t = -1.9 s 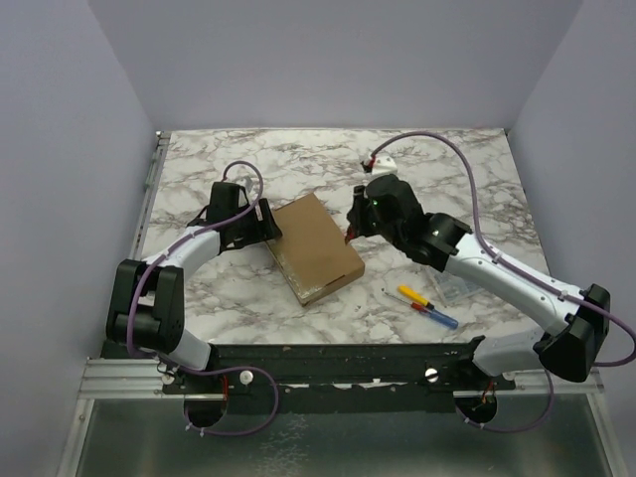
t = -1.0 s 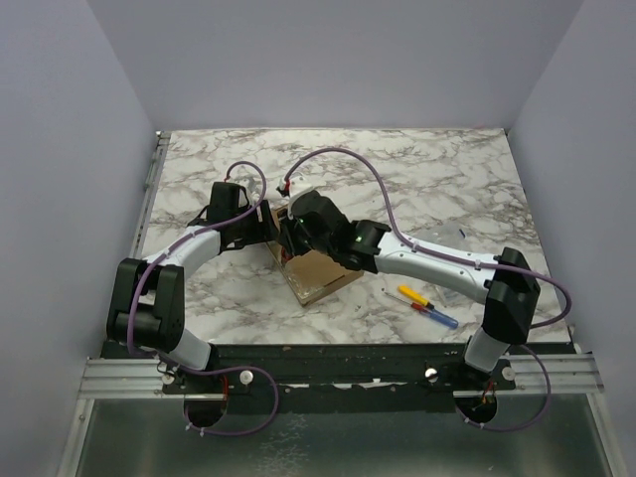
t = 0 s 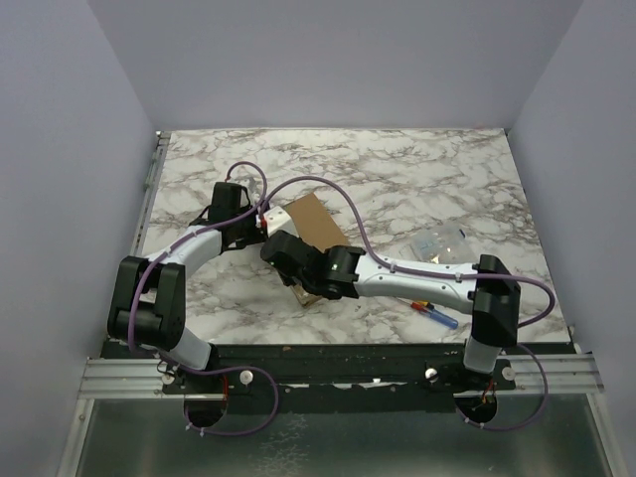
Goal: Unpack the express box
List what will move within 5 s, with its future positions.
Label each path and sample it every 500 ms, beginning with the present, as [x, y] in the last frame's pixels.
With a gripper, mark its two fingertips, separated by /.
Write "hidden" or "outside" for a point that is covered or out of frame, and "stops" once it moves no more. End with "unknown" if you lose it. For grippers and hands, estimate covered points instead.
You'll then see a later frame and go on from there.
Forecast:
red and black utility knife: [282, 264] [284, 271] [301, 281] [304, 287] [306, 254] [374, 234] [395, 243] [397, 240] [398, 235] stops
robot's left gripper: [261, 238]/[280, 235] [262, 238]/[281, 235] [264, 238]/[283, 234] [264, 238]/[283, 235] [252, 229]/[277, 228] [251, 250]/[273, 242] [267, 271]/[283, 257] [271, 271]/[287, 256] [273, 270]/[289, 255] [275, 279]/[290, 263] [277, 278]/[291, 263]
robot's right gripper: [281, 264]/[287, 260] [290, 276]/[296, 272] [300, 282]/[306, 278] [303, 287]/[309, 283] [291, 254]/[298, 251] [389, 217]/[396, 215] [388, 240]/[394, 237] [375, 240]/[399, 229] [339, 230]/[361, 224] [345, 239]/[356, 239] [352, 239]/[356, 240]

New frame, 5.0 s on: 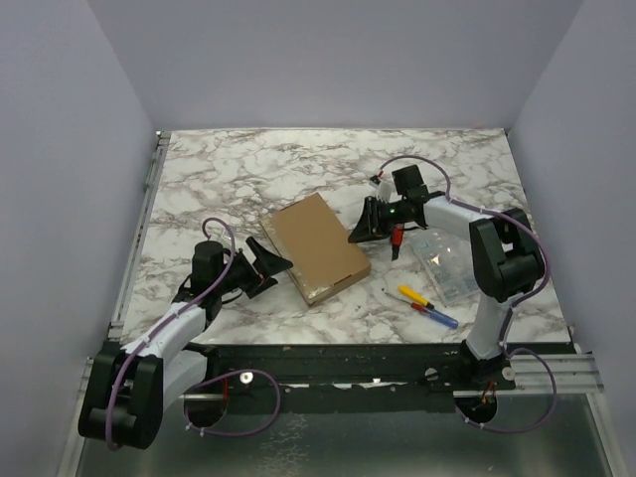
brown cardboard box: [315, 248] [334, 225] [354, 218] [338, 218] [315, 224] [309, 227] stops
red and black utility knife: [397, 235] [397, 235] [397, 235] [398, 229] [399, 228] [398, 232] [397, 234] [399, 231] [405, 217] [404, 225] [403, 229]
robot's left gripper: [277, 278]/[291, 263] [281, 271]/[295, 256] [308, 260]/[323, 248] [309, 252]/[325, 241] [276, 259]/[295, 247] [263, 260]/[283, 247] [261, 249]/[283, 237] [274, 233]/[295, 229] [348, 214]/[368, 224] [377, 211]/[388, 223] [392, 237]/[394, 260]
robot's right gripper: [352, 239]/[356, 240] [368, 235]/[369, 236] [365, 249]/[366, 250] [341, 263]/[343, 263] [327, 268]/[329, 268] [338, 253]/[351, 252] [390, 203]/[417, 209] [396, 222]/[404, 223] [399, 202]/[408, 203] [400, 219]/[406, 214] [400, 221]/[400, 214]

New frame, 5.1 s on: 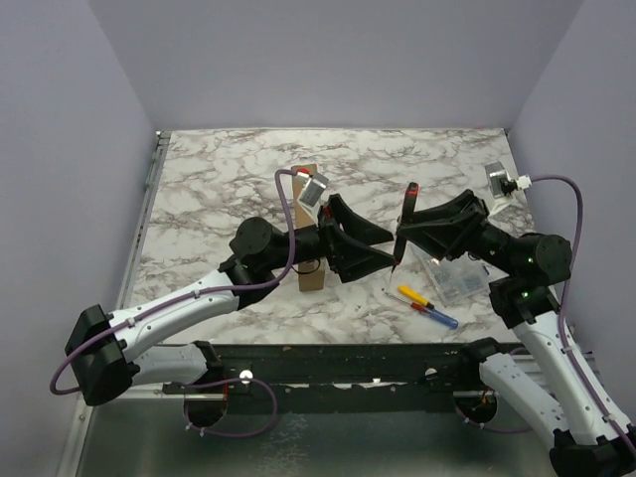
red and black utility knife: [403, 230] [409, 231] [397, 197] [402, 186] [409, 194] [403, 204] [396, 217] [387, 229] [383, 222] [373, 210] [373, 212]
robot's left gripper: [393, 235]/[396, 257] [416, 243]/[418, 251] [393, 204]/[403, 210] [403, 195]/[414, 200] [393, 215]/[404, 220] [395, 216]/[406, 223] [379, 211]/[406, 229] [385, 235]/[395, 248] [384, 229]/[388, 232] [375, 220]/[379, 223] [373, 222]/[377, 225]
robot's right gripper: [401, 223]/[401, 215] [405, 228]/[405, 219] [411, 200]/[430, 201] [434, 198]/[463, 214] [434, 205]/[463, 213] [400, 188]/[418, 191] [390, 204]/[393, 202] [385, 211]/[385, 207] [391, 190]/[403, 182] [368, 192]/[390, 197] [362, 190]/[386, 197]

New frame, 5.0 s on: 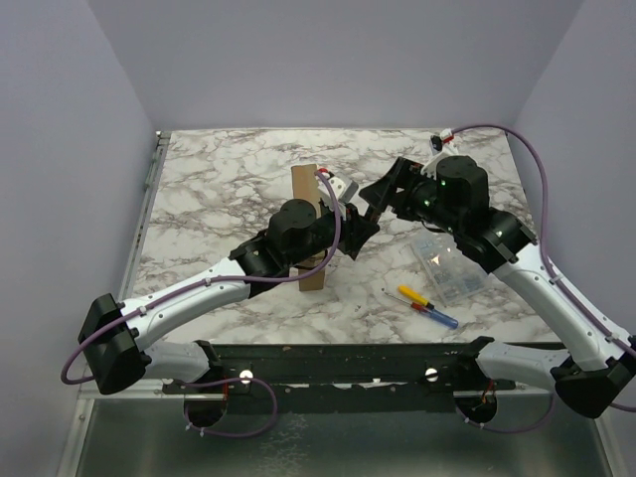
red and black utility knife: [373, 212] [373, 218] [371, 226] [369, 234] [376, 217] [360, 229] [336, 248] [342, 246] [347, 220] [344, 202] [310, 201]
robot's left gripper: [373, 222]/[377, 225] [374, 221]/[378, 224] [375, 229]/[377, 232] [375, 242]/[376, 246] [332, 222]/[348, 234] [270, 204]/[293, 196] [293, 206]/[308, 199] [283, 210]/[301, 202] [244, 228]/[267, 227] [263, 247]/[287, 253] [287, 257]/[309, 272]
robot's right gripper: [362, 190]/[386, 197] [358, 193]/[383, 199] [353, 205]/[374, 191] [351, 227]/[352, 219] [377, 188]/[382, 186] [350, 217]/[356, 216] [324, 231]/[329, 230] [335, 230]/[341, 228] [335, 206]/[341, 203] [330, 188]/[336, 184] [294, 194]/[298, 189]

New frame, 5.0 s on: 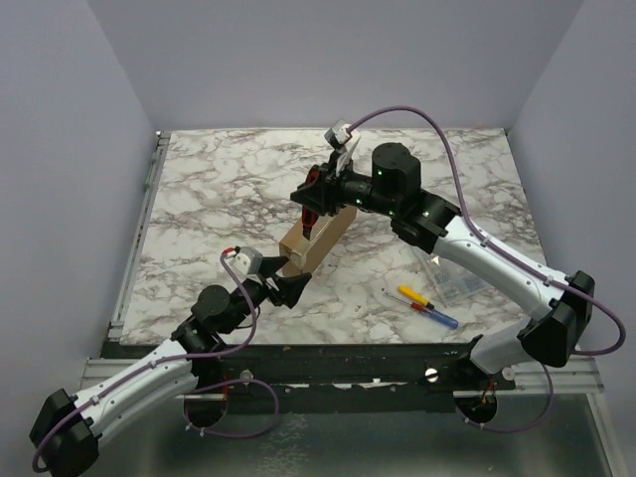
red and black utility knife: [310, 201] [289, 214] [282, 218] [283, 214] [283, 211] [282, 211] [280, 209] [280, 209] stops
robot's left gripper: [287, 258]/[309, 273] [279, 256]/[301, 269] [283, 253]/[303, 266] [280, 249]/[303, 262] [283, 249]/[305, 261] [286, 249]/[302, 258] [288, 250]/[302, 257] [289, 250]/[302, 257] [274, 241]/[303, 255] [275, 245]/[306, 260] [292, 235]/[316, 251]
robot's right gripper: [293, 194]/[297, 189] [272, 207]/[276, 201] [263, 211]/[268, 205] [263, 206]/[267, 200] [265, 204]/[270, 198] [265, 204]/[270, 198] [263, 201]/[268, 195] [260, 198]/[265, 192] [264, 199]/[269, 193] [266, 201]/[271, 196] [269, 200]/[275, 194]

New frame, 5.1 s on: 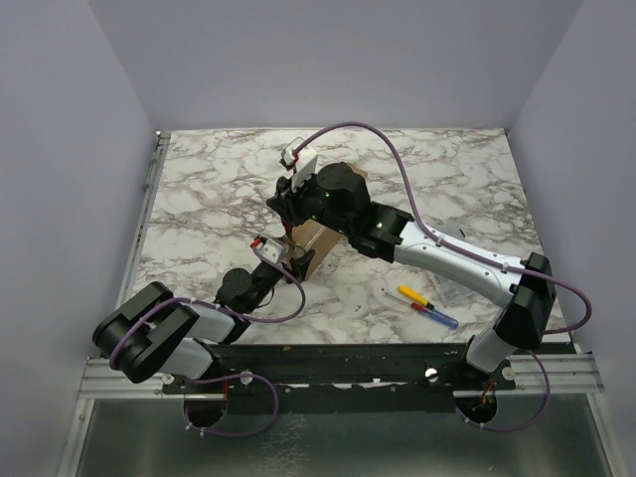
red and black utility knife: [285, 210] [285, 210] [286, 211] [289, 213] [291, 213] [290, 216] [289, 219] [293, 225] [305, 234] [307, 232] [307, 218]
robot's right gripper: [269, 199]/[275, 194] [269, 200]/[275, 194] [268, 200]/[273, 195] [272, 203]/[277, 197] [274, 201]/[279, 195] [273, 205]/[279, 200] [271, 211]/[276, 205] [276, 214]/[282, 208] [295, 224]/[300, 219] [299, 227]/[305, 221] [300, 181]/[307, 175]

